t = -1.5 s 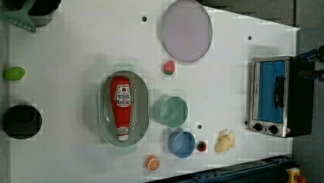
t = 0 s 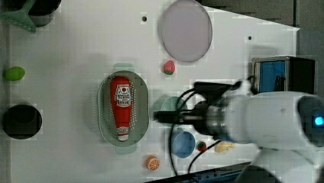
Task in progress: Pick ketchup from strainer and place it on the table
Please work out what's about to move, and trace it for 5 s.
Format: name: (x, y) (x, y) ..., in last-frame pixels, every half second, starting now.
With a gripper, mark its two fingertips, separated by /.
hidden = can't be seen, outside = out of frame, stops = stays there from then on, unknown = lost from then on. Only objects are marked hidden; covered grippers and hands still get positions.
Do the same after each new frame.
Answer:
red ketchup bottle: (122, 106) (122, 106) (122, 106) (122, 106) (125, 106) (140, 104) (180, 80) (220, 69) (239, 78) (226, 89) (214, 92)
black robot gripper: (154, 117)/(172, 117) (124, 116)/(143, 116) (113, 115)/(133, 115) (111, 116)/(130, 117) (116, 116)/(132, 117) (134, 113)/(147, 113) (173, 86)/(187, 86) (215, 72)/(229, 76) (236, 77)/(249, 86) (223, 89)/(234, 99) outside

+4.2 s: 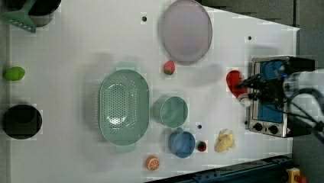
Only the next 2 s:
red ketchup bottle: (237, 87) (216, 91) (213, 94) (210, 96) (208, 98)
black robot gripper: (235, 86)/(248, 96) (212, 91)/(222, 102) outside outside outside

